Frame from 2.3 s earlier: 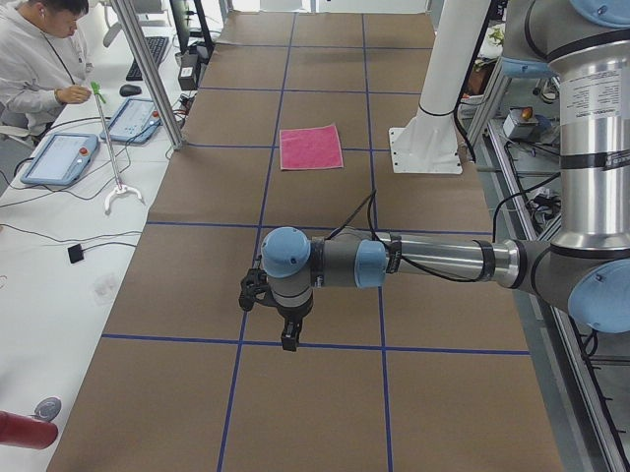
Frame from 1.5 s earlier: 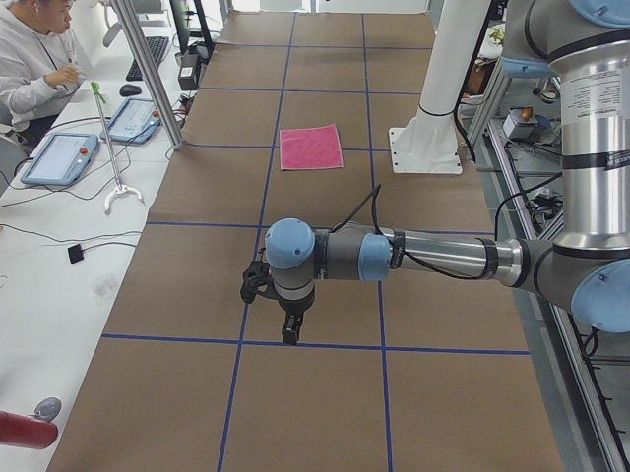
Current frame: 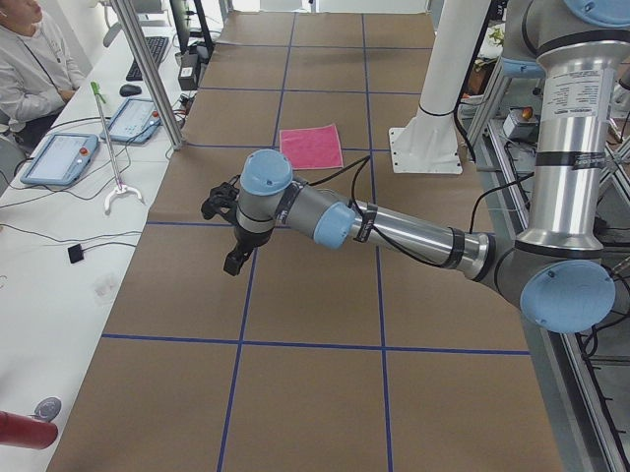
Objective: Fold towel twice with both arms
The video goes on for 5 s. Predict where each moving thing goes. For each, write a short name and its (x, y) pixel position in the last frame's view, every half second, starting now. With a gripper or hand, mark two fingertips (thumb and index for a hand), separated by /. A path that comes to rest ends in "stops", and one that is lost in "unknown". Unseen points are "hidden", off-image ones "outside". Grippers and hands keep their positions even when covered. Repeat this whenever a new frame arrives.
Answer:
person's hand: (73, 92)/(74, 97) (74, 90)/(75, 95) (57, 68)/(55, 70) (29, 34)/(24, 31) (25, 28)/(19, 24) (48, 51)/(44, 52) (72, 75)/(70, 81) (78, 82)/(76, 88) stops
robot's left gripper: (235, 271)/(256, 244) (252, 239)/(265, 212) (272, 210)/(277, 183) (291, 187)/(290, 163) (307, 177)/(304, 154) (315, 174)/(312, 151) (318, 173)/(315, 151) (318, 173)/(315, 151) (327, 170)/(323, 152) (329, 164)/(326, 152) (331, 164)/(328, 152)
robot's right gripper: (313, 5)/outside (309, 22)/(310, 17) (306, 56)/(312, 52) (314, 82)/(323, 80) (322, 101)/(335, 100) (329, 117)/(342, 115) (331, 127)/(340, 126) (333, 127)/(337, 127) (333, 125)/(334, 125) stops

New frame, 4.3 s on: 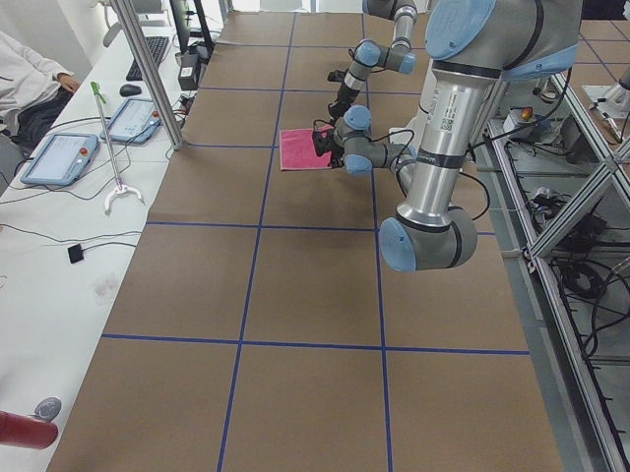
robot's left gripper: (329, 165)/(326, 153) (330, 164)/(327, 152) (334, 166)/(330, 151) (338, 167)/(334, 152) (342, 168)/(338, 153) (341, 167)/(337, 153) (341, 167)/(337, 154) (341, 166)/(337, 153) (343, 165)/(340, 154) (343, 158)/(340, 146) (344, 154)/(340, 143)

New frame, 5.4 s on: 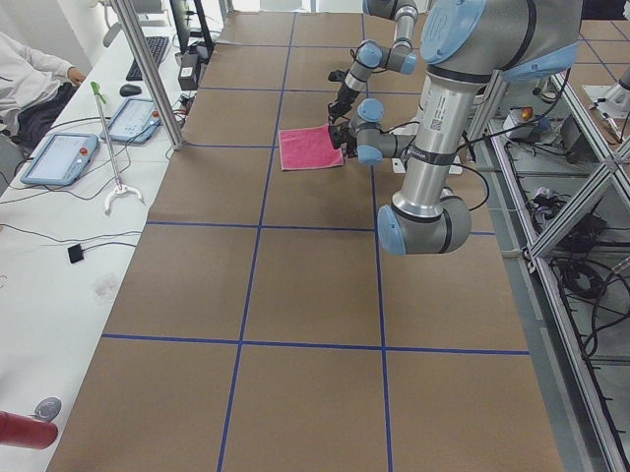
robot's left gripper: (345, 155)/(341, 144) (349, 156)/(344, 143) (347, 157)/(343, 145) (344, 157)/(340, 146) (341, 160)/(337, 149) (341, 160)/(338, 152) (340, 158)/(338, 153) (340, 161)/(338, 155) (342, 164)/(339, 158) stops

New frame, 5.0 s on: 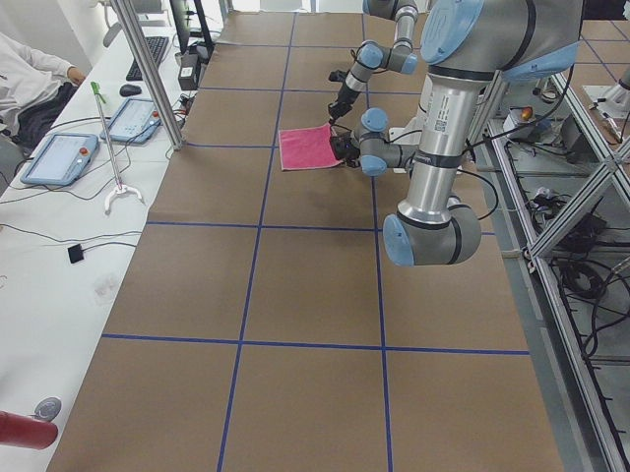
robot's left gripper: (344, 163)/(342, 158) (342, 160)/(342, 160) (340, 153)/(340, 153) (335, 143)/(335, 143) (325, 144)/(325, 144) (312, 143)/(312, 143) (304, 146)/(304, 146) (299, 149)/(299, 149) (298, 151)/(298, 151) (298, 154)/(298, 154) (297, 157)/(293, 144)
robot's right gripper: (332, 125)/(332, 125) (332, 124)/(332, 124) (336, 120)/(336, 120) (342, 114)/(342, 114) (330, 113)/(330, 113) (320, 112)/(320, 112) (308, 110)/(308, 109) (300, 111)/(300, 111) (293, 116)/(293, 116) (290, 120)/(290, 120) (284, 119)/(291, 118)

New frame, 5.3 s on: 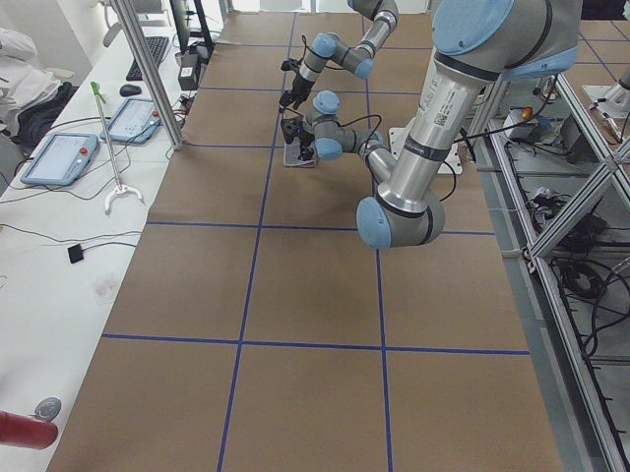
pink and grey towel: (299, 145) (299, 145) (300, 145) (300, 145) (300, 145) (300, 145) (300, 145) (300, 150) (298, 160) (294, 167) (294, 167)
robot's left gripper: (300, 158)/(294, 138) (306, 164)/(299, 144) (317, 165)/(308, 148) (318, 163)/(309, 150) (318, 164)/(309, 152) (318, 167)/(309, 155) (316, 166)/(310, 157) (313, 163)/(313, 162) (306, 167)/(306, 167) (292, 174)/(292, 174) (299, 162)/(299, 161)
robot's right gripper: (283, 113)/(295, 110) (283, 98)/(293, 91) (283, 90)/(290, 81) (283, 89)/(290, 80) (283, 89)/(289, 80) (283, 88)/(289, 80) (282, 88)/(289, 80) (283, 88)/(289, 80) (283, 86)/(290, 78) (285, 75)/(290, 66) (285, 70)/(291, 61)

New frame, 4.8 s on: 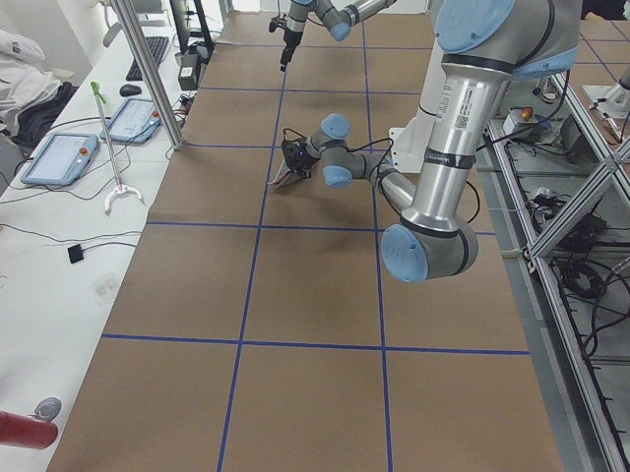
pink and grey towel: (291, 170) (296, 165) (301, 159) (305, 153) stops
robot's left gripper: (292, 171)/(292, 171) (308, 150)/(308, 149) (312, 136)/(312, 136) (311, 138)/(310, 134) (303, 148)/(303, 128) (273, 189)/(280, 168) (241, 244)/(257, 221) (244, 303)/(262, 273) (286, 345)/(297, 309) (297, 342)/(301, 304) (299, 342)/(302, 304)
robot's right gripper: (285, 72)/(291, 63) (285, 69)/(291, 60) (285, 69)/(290, 59) (285, 69)/(290, 60) (285, 63)/(290, 54) (294, 37)/(295, 28) (312, 15)/(310, 5) (323, 11)/(321, 2) stops

